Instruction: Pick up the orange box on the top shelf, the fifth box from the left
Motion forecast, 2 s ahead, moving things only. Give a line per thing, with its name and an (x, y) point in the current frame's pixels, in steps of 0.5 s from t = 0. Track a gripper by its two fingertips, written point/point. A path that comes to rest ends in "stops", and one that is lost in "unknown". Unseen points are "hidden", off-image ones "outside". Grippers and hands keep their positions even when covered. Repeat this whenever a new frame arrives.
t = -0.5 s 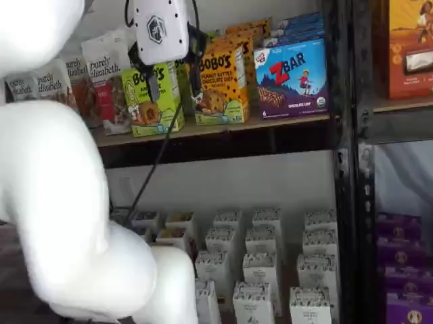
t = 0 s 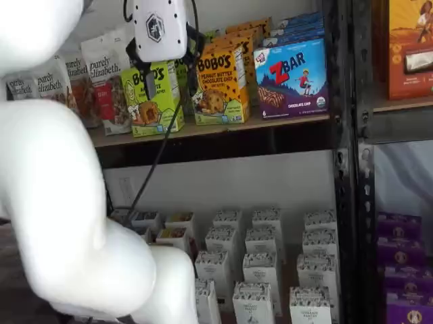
gripper: (155, 95)/(193, 93) (157, 90)/(194, 86) (162, 74)/(198, 68) (170, 58)/(204, 51) (173, 48)/(207, 40)

